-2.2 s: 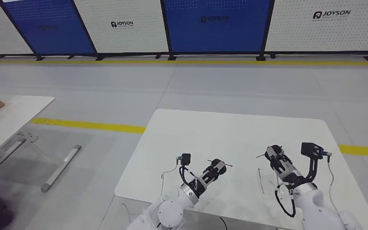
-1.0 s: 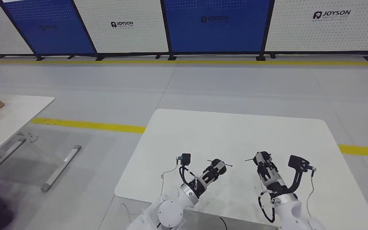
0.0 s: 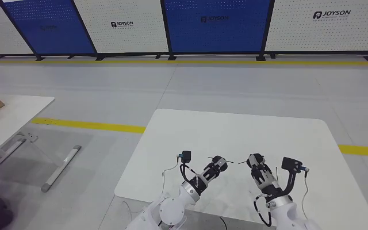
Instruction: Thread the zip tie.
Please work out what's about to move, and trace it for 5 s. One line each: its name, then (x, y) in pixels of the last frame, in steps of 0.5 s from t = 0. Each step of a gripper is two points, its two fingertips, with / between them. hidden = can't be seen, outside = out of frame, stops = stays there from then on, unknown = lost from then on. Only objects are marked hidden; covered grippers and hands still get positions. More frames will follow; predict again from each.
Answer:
robot's right gripper: (249, 154)/(249, 154) (247, 155)/(247, 155) (245, 153)/(245, 153) (247, 154)/(247, 154) (245, 153)/(245, 153) (245, 154)/(246, 154) (244, 154)/(245, 154) (241, 154)/(241, 154) (245, 153)/(246, 153) stops

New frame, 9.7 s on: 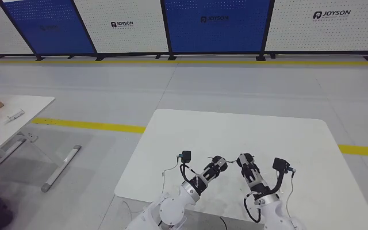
black zip tie: (241, 159) (252, 159) (252, 159) (252, 159) (252, 159) (250, 161) (244, 164) (242, 163) (239, 163) stops
robot's right gripper: (240, 154)/(240, 154) (251, 154)/(251, 154) (251, 154)/(251, 154) (251, 154)/(251, 154) (251, 154)/(251, 154) (250, 154)/(250, 154) (243, 159)/(243, 159) (241, 158)/(241, 158) stops

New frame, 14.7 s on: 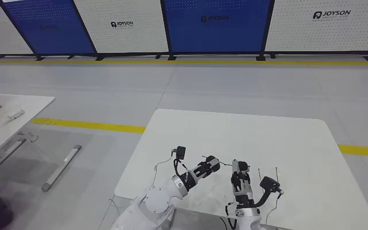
robot's left gripper: (219, 159)/(219, 159) (219, 159)/(219, 159) (219, 159)/(219, 159) (221, 159)/(221, 159) (222, 160)/(222, 160) (221, 159)/(221, 159) (222, 161)/(224, 160) (224, 161)/(224, 161) stops

